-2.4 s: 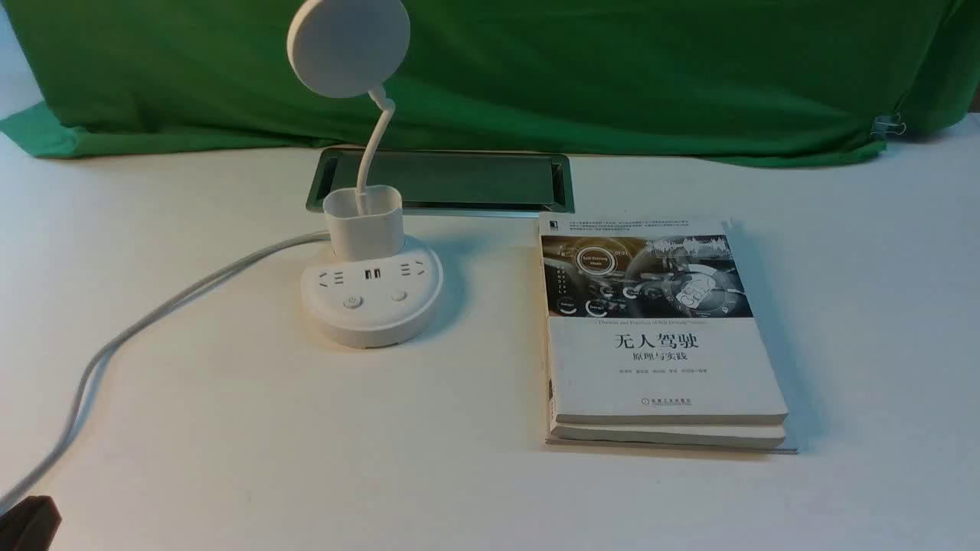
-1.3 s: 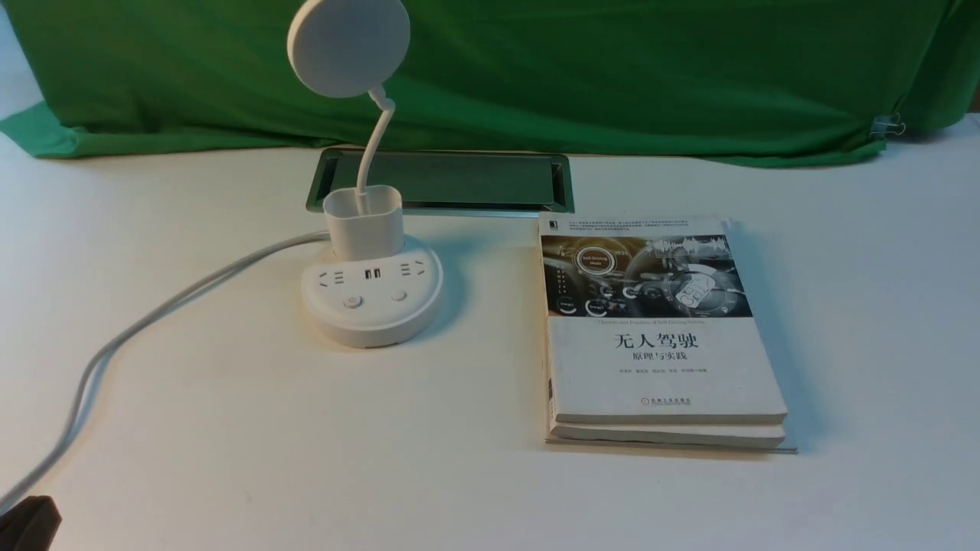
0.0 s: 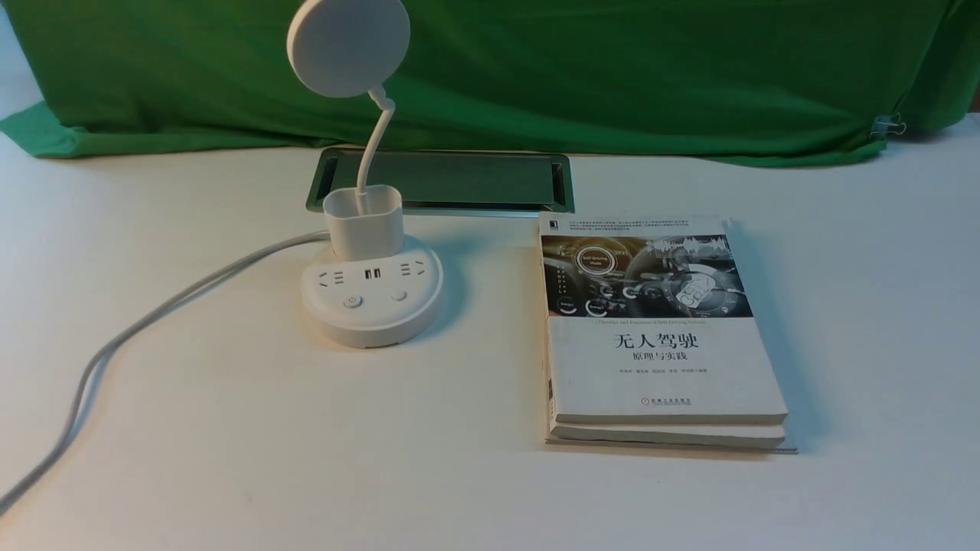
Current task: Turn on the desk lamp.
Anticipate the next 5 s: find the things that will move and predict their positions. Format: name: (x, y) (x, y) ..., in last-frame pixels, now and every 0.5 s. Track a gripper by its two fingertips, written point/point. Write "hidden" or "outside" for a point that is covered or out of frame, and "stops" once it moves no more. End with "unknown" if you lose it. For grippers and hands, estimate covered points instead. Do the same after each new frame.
white desk lamp: (364, 184) (364, 184) (364, 184) (364, 184) (364, 184) (364, 184) (364, 184) (365, 184) (372, 179) (389, 207) (390, 214)
robot's left gripper: outside outside (157, 329)/(157, 329) (408, 354)/(408, 355) (421, 282)/(421, 282) (427, 290)/(427, 290) (421, 276)/(421, 276) (424, 292)/(425, 292) (435, 284)/(435, 284) (476, 292)/(476, 292) (466, 323)/(466, 323)

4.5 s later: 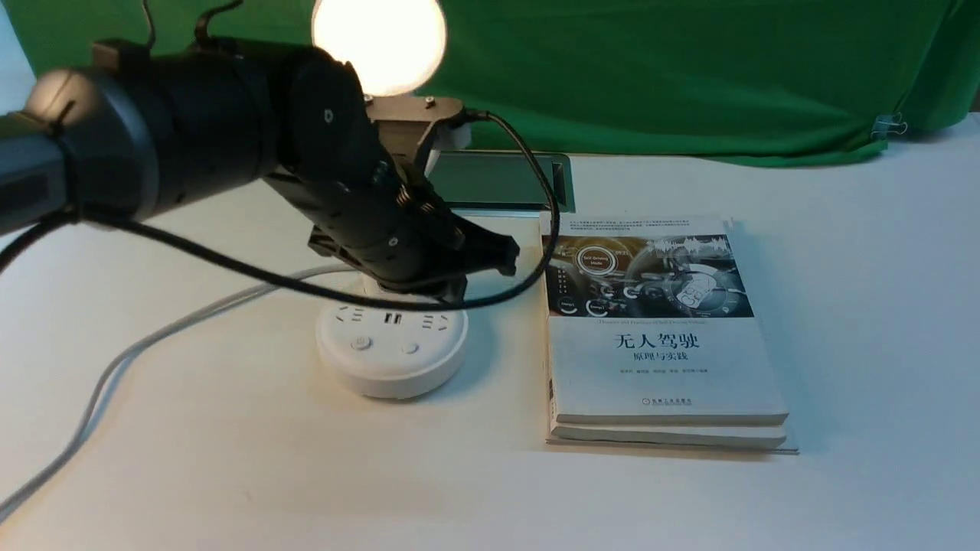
robot's left gripper: (476, 292)/(476, 292) (466, 323)/(466, 323) (416, 439)/(416, 439) (414, 411)/(414, 411) (409, 416)/(410, 416) (321, 349)/(321, 349) (93, 387)/(93, 387) outside (7, 494)/(7, 494) stops

